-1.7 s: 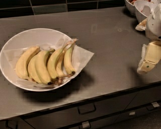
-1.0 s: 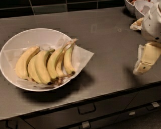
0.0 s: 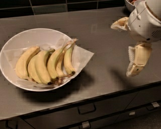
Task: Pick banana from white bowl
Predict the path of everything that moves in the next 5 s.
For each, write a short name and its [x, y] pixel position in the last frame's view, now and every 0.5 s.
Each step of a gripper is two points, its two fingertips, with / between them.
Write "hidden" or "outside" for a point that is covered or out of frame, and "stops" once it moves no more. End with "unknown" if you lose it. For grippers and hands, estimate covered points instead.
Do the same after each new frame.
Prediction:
robot gripper: [111, 27]/[128, 76] [94, 26]/[111, 79] [77, 25]/[94, 83] [70, 22]/[89, 83] [60, 21]/[85, 82] [49, 21]/[82, 81] [46, 20]/[83, 77] [46, 22]/[86, 73] [41, 29]/[84, 72] [35, 34]/[82, 71] [33, 36]/[81, 70]

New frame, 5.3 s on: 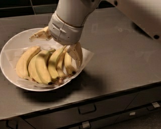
robot gripper: [30, 40]/[78, 69] [24, 45]/[74, 69] [19, 50]/[71, 71] [16, 53]/[69, 73] [16, 53]/[69, 73] [20, 56]/[68, 73] [24, 59]/[63, 73] [30, 63]/[59, 73] [30, 63]/[59, 73] [31, 64]/[57, 72] [35, 64]/[55, 71]

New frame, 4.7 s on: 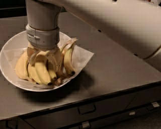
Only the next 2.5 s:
yellow banana: [42, 67] [44, 69] [45, 69] [47, 68] [56, 66] [61, 64]
robot gripper: [31, 64]/[56, 72] [37, 65]/[54, 71] [40, 62]/[54, 68] [43, 58]/[57, 65] [52, 56]/[65, 64] [58, 54]/[70, 63]

